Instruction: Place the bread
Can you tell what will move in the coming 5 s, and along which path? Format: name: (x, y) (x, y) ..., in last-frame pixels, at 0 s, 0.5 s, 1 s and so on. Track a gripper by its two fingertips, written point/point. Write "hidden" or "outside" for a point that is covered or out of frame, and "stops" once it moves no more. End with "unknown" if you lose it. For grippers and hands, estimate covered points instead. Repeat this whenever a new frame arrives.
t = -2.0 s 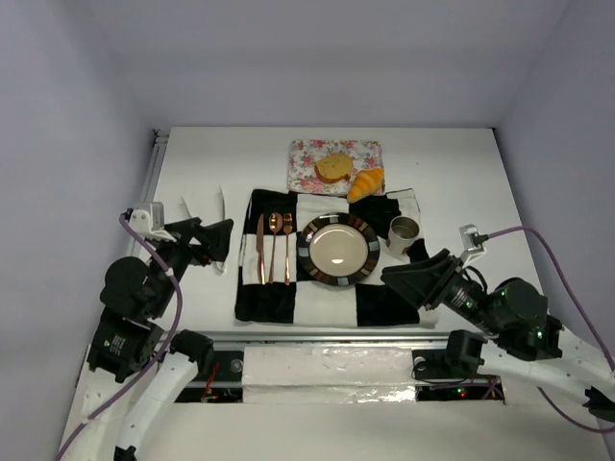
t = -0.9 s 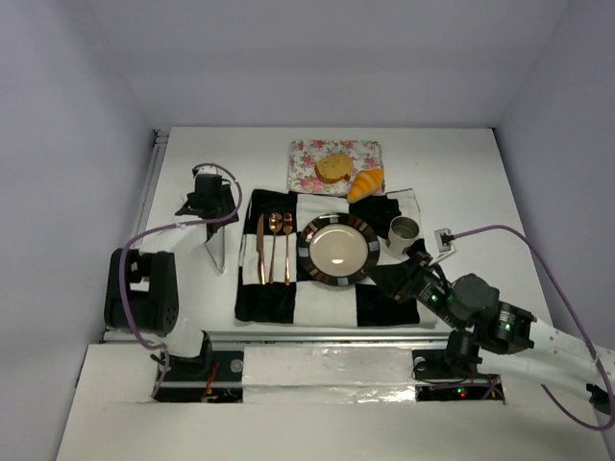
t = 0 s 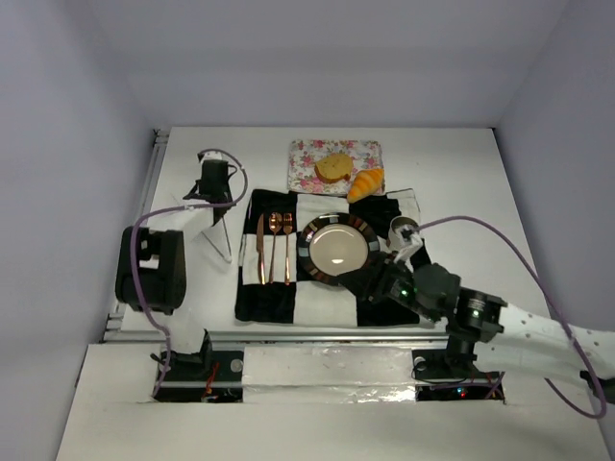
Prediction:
metal tongs: (209, 220) (230, 202) (256, 223) (262, 231) (263, 230) (261, 229) (263, 222) (283, 204) (335, 190) (376, 207) (379, 200)
robot's left gripper: (220, 199)/(221, 199) (233, 167)/(234, 167) (268, 205)/(268, 206) (266, 219)/(266, 219) (266, 220)/(266, 221) (266, 218)/(265, 219) (269, 213)/(267, 230) (264, 222)/(275, 238) (239, 228)/(264, 238) (233, 236)/(261, 248) (231, 236)/(259, 249)
robot's right gripper: (336, 276)/(344, 275) (288, 257)/(299, 255) (258, 261)/(272, 253) (248, 271)/(251, 263) (253, 270)/(254, 265) (252, 268)/(256, 264) (258, 260)/(262, 257) (284, 234)/(290, 234) (336, 209)/(348, 212) (373, 223)/(386, 227) (376, 210)/(390, 215)

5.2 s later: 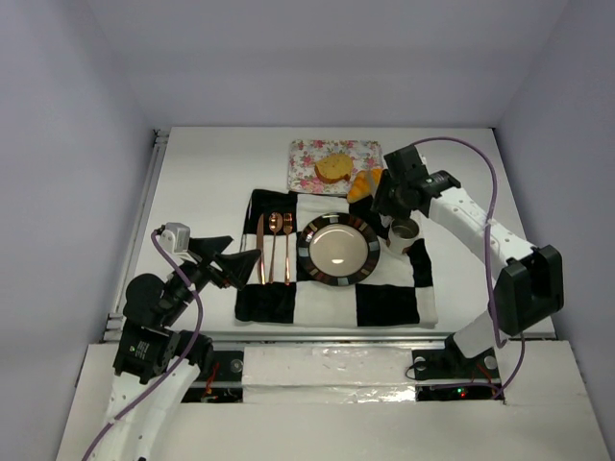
metal tongs: (379, 197) (373, 196) (368, 213) (361, 247) (358, 246) (364, 200) (364, 178) (361, 178) (367, 178) (384, 230) (389, 266)
orange croissant: (366, 183) (363, 182) (345, 190) (331, 228) (325, 251) stops
slice of bread: (333, 167) (333, 167) (333, 167) (333, 167) (333, 167) (333, 167) (333, 167) (336, 164) (343, 160) (349, 207) (340, 241)
robot's right gripper: (374, 209)/(388, 214) (369, 211)/(379, 214) (370, 216)/(379, 218) (360, 288)/(368, 289) (363, 275)/(374, 277) (362, 208)/(371, 211) (356, 196)/(365, 200) (351, 200)/(355, 202) (362, 193)/(366, 195) (384, 252)/(387, 253) (388, 290)/(391, 291)

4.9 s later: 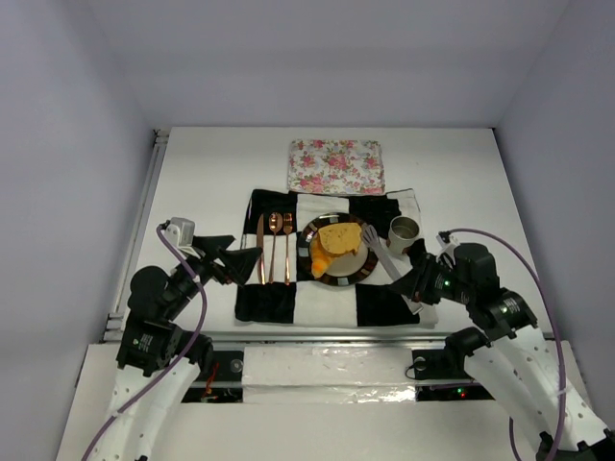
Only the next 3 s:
metal tongs: (389, 266) (387, 266) (400, 214) (436, 158) (452, 180) (446, 188) (446, 188)
robot's right gripper: (388, 288)/(391, 289) (387, 288)/(394, 292) (386, 226)/(391, 228) (429, 171)/(435, 174) (443, 197)/(455, 199) (433, 196)/(460, 204) (444, 181)/(444, 181)

